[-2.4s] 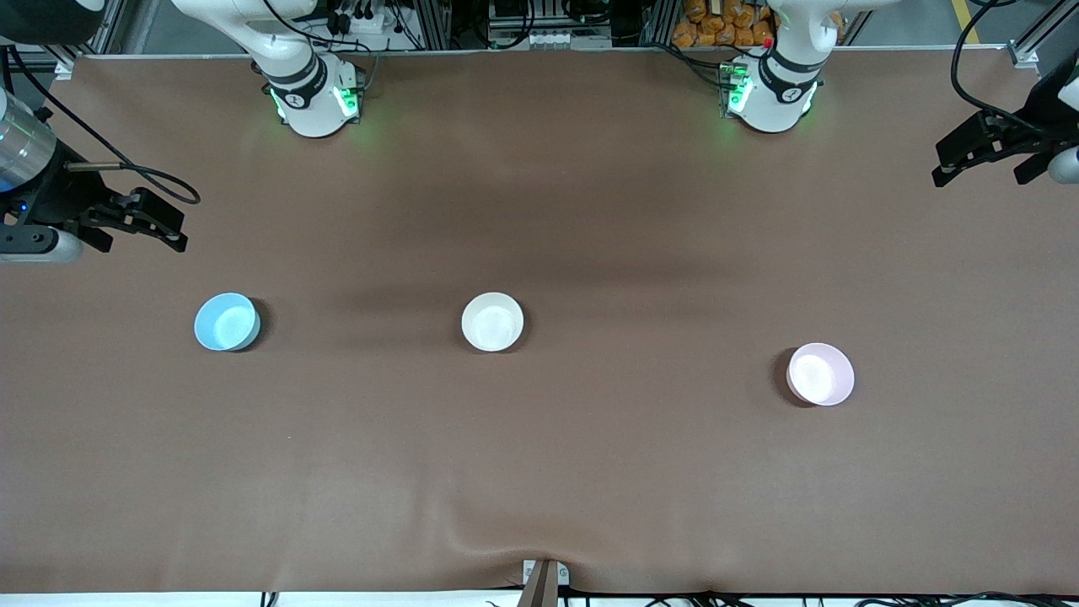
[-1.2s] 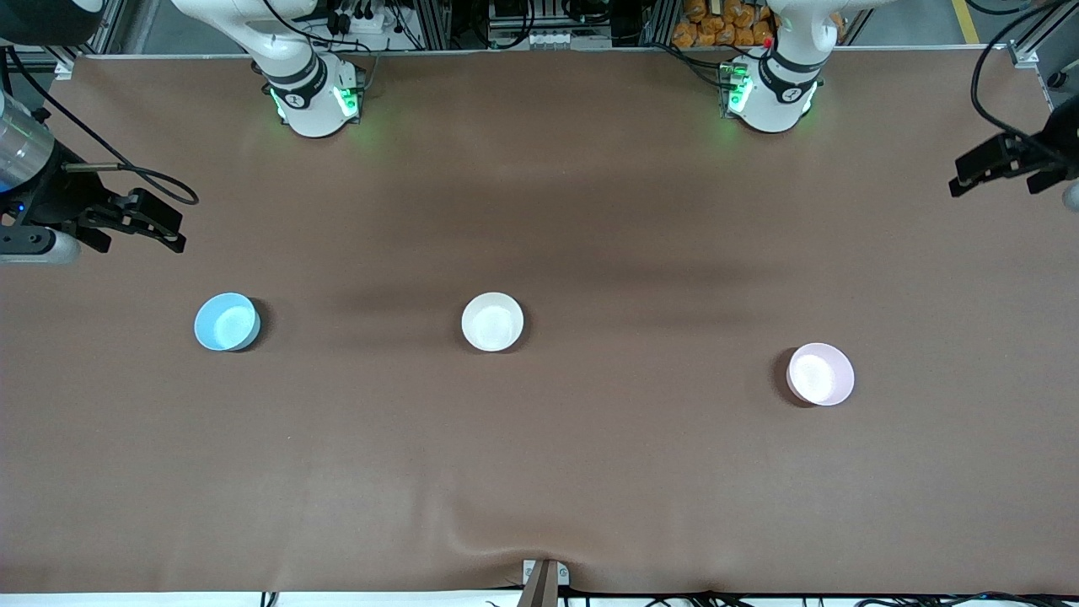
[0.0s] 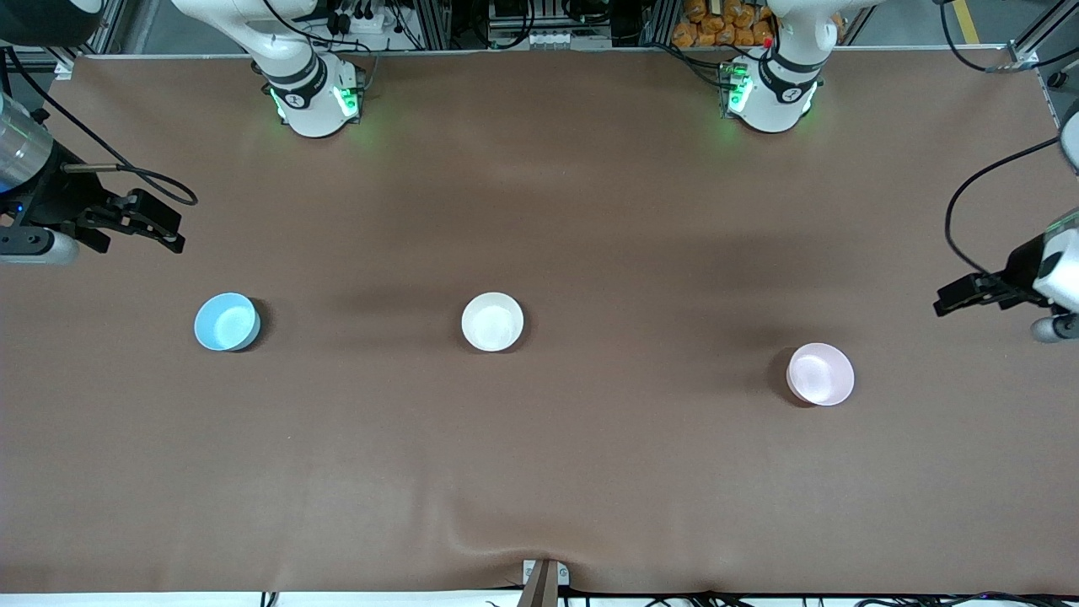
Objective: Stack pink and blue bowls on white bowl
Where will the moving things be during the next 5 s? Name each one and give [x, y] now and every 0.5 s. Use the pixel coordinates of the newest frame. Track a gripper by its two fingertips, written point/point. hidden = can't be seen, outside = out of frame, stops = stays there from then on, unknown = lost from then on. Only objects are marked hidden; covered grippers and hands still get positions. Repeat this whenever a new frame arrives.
pink bowl: [821, 374] [821, 374] [821, 374] [821, 374] [821, 374] [809, 372] [797, 370] [778, 362] [757, 352] [736, 339] [715, 328]
robot's left gripper: [941, 310]/[999, 303] [902, 327]/[954, 321] [868, 360]/[905, 356] [847, 368]/[873, 364] [843, 366]/[861, 363] [847, 368]/[848, 367] [831, 373]/[833, 373] [799, 357]/[800, 357] [787, 353]/[788, 353] [768, 336]/[769, 336] [749, 325]/[751, 324]

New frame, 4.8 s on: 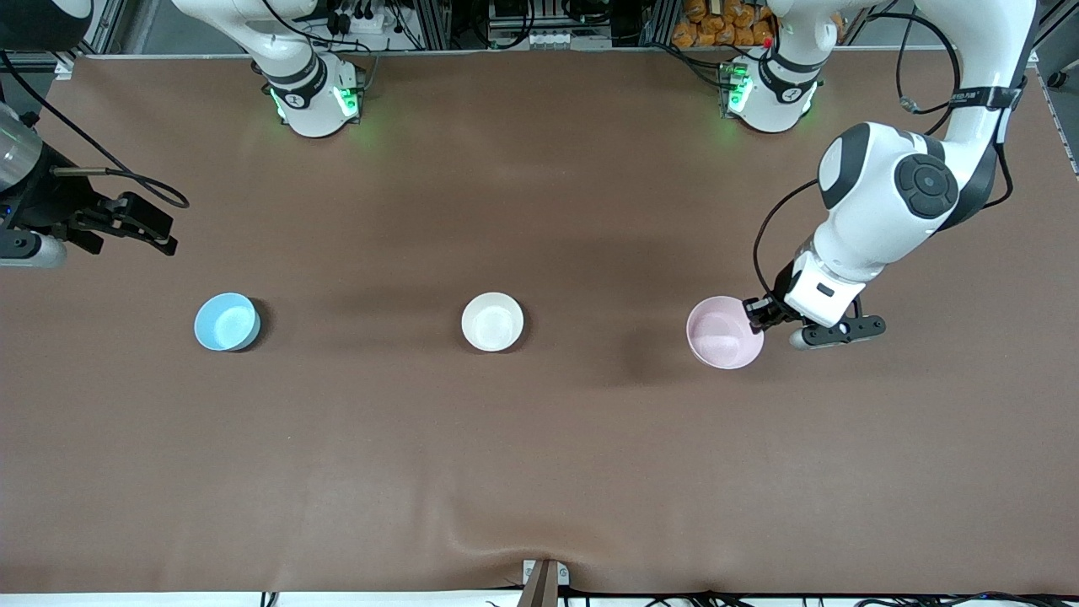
pink bowl: [725, 332] [703, 322] [670, 312] [604, 303] [543, 304] [505, 310] [495, 309] stops
robot's left gripper: [754, 329]/[756, 329] [735, 319]/[736, 319] [703, 307]/[704, 307] [631, 294]/[632, 294] [564, 292]/[565, 292] [530, 298]/[531, 297] [521, 295]/[522, 294] [517, 298]/[518, 297] [511, 307]/[522, 302] [544, 349]/[589, 328] [711, 350]/[760, 320]
robot's right gripper: [103, 247]/[171, 249] [104, 248]/[172, 249] [104, 248]/[172, 249] [104, 248]/[172, 249] [104, 248]/[172, 249] [104, 248]/[172, 249] [104, 248]/[173, 249] [104, 248]/[172, 249] [106, 249]/[174, 250] [101, 252]/[171, 249] [89, 274]/[159, 274]

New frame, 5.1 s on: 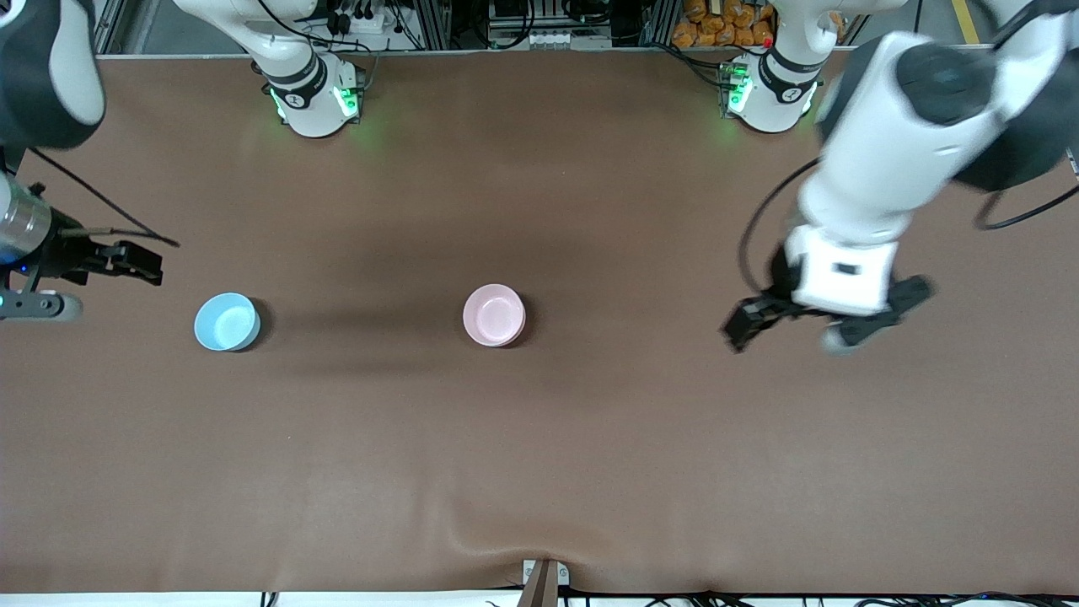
blue bowl: [228, 322] [228, 322] [228, 322] [228, 322] [228, 320] [252, 326] [318, 333] [422, 326] [479, 314] [493, 310] [494, 307]
robot's left gripper: [735, 346]/[786, 316] [872, 280]/[936, 253] [925, 240]/[993, 219] [930, 223]/[999, 208] [950, 221]/[1020, 208] [953, 217]/[1024, 203] [954, 214]/[1025, 201] [934, 219]/[1005, 208] [929, 218]/[1000, 209] [925, 220]/[996, 210] [912, 222]/[983, 215]
robot's right gripper: [89, 278]/[157, 278] [109, 293]/[159, 297] [143, 312]/[186, 317] [173, 315]/[204, 317] [197, 315]/[203, 316] [206, 316]/[207, 316] [292, 326]/[293, 327] [398, 311]/[399, 311] [467, 294]/[468, 294] [463, 296]/[463, 296] [469, 290]/[470, 290]

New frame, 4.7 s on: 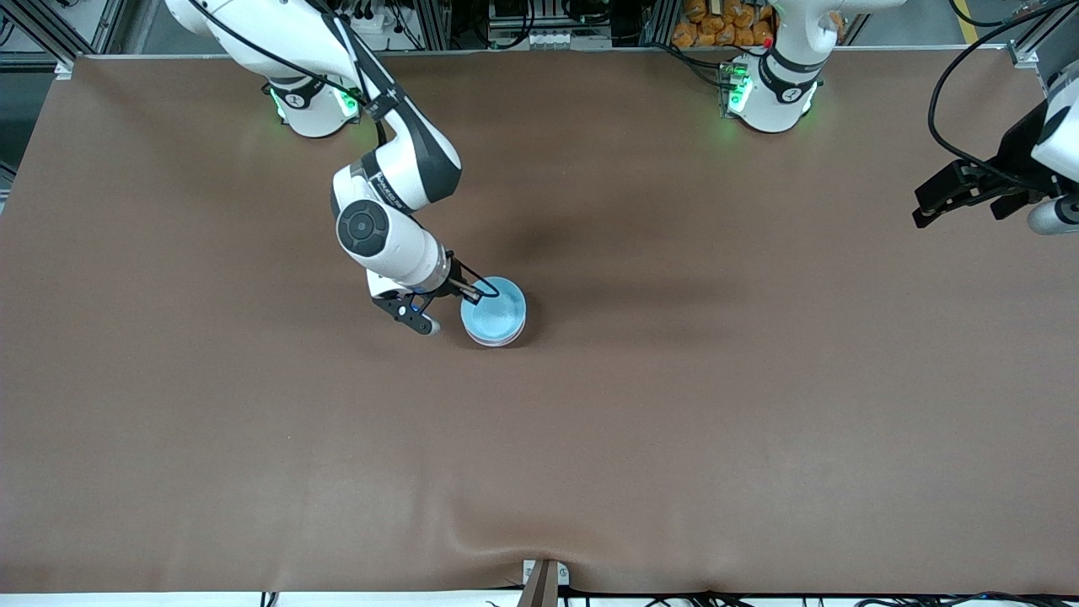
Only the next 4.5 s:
robot's left gripper: [919, 222]/[990, 214] [914, 222]/[985, 215] [914, 223]/[985, 215] [914, 222]/[985, 214] [912, 221]/[982, 213] [914, 218]/[985, 209] [915, 201]/[986, 192] [916, 194]/[987, 186] [921, 199]/[993, 191] [921, 201]/[993, 193]
robot's right gripper: [468, 293]/[468, 293] [469, 290]/[470, 290] [469, 296]/[470, 296] [464, 298]/[471, 302] [439, 300]/[471, 324] [338, 328]/[376, 363] [249, 329]/[291, 361] [151, 324]/[205, 336] [105, 287]/[168, 292] [64, 235]/[132, 240]

